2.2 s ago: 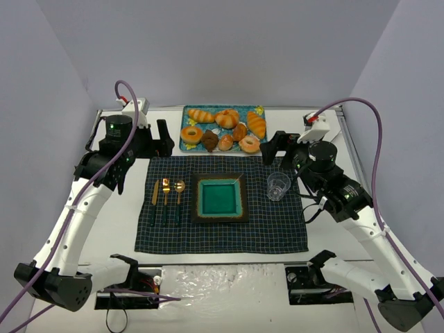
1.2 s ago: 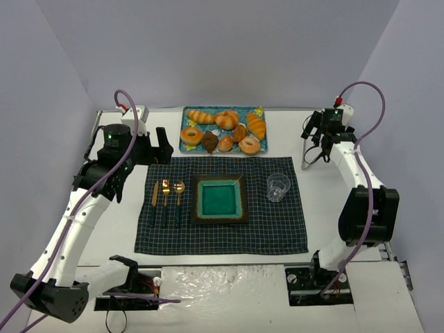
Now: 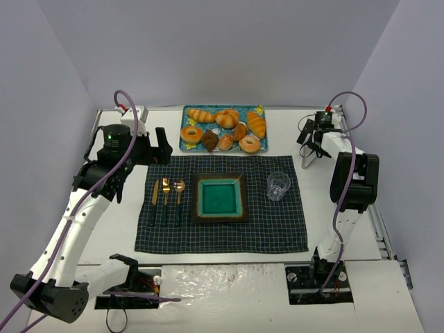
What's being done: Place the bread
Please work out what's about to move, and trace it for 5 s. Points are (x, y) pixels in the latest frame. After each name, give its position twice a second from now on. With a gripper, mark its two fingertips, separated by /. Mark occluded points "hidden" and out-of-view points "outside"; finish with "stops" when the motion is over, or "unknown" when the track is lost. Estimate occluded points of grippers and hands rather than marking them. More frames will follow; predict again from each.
metal serving tongs: (316, 144) (316, 144) (316, 144) (316, 142) (319, 137) (321, 131) (307, 125) (286, 118) (275, 120) (266, 124) (259, 127)
right gripper: (298, 142)/(328, 157) (298, 144)/(327, 158) (297, 145)/(327, 159) (297, 145)/(326, 158) (302, 142)/(326, 152) (307, 139)/(326, 145) (295, 134)/(313, 137) (275, 127)/(294, 130) (265, 129)/(285, 131) (257, 132)/(277, 133) (250, 135)/(270, 135)

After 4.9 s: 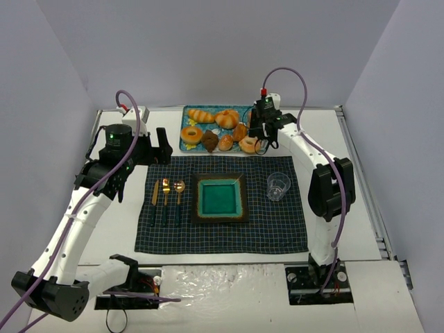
metal serving tongs: (259, 126) (259, 130) (259, 131) (263, 125) (266, 130) (252, 153) (230, 182) (229, 200) (230, 210) (230, 209) (231, 206)
large striped croissant: (256, 124) (256, 124) (255, 123) (257, 114) (256, 113) (237, 134) (211, 164) (211, 185) (212, 195) stops
right gripper: (250, 135)/(271, 135) (252, 138)/(268, 138) (253, 139)/(268, 139) (256, 134)/(271, 133) (261, 140)/(276, 136) (250, 163)/(263, 156) (232, 192)/(242, 183) (231, 211)/(241, 201) (232, 219)/(241, 210) (231, 220)/(243, 208) (230, 218)/(246, 204)

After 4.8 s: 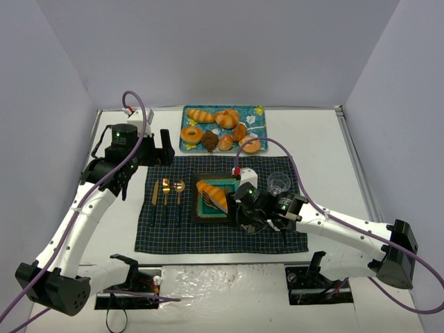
metal serving tongs: (230, 208) (233, 202) (267, 153) (301, 133) (313, 128) (317, 138) (317, 144) stops
right gripper: (230, 221)/(244, 207) (231, 215)/(248, 200) (260, 170)/(280, 160) (290, 140)/(311, 142) (300, 137)/(322, 141) (303, 143)/(326, 150) (300, 148)/(326, 156) (299, 148)/(328, 158) (305, 128)/(331, 136) (288, 133)/(306, 139) (284, 140)/(302, 146)

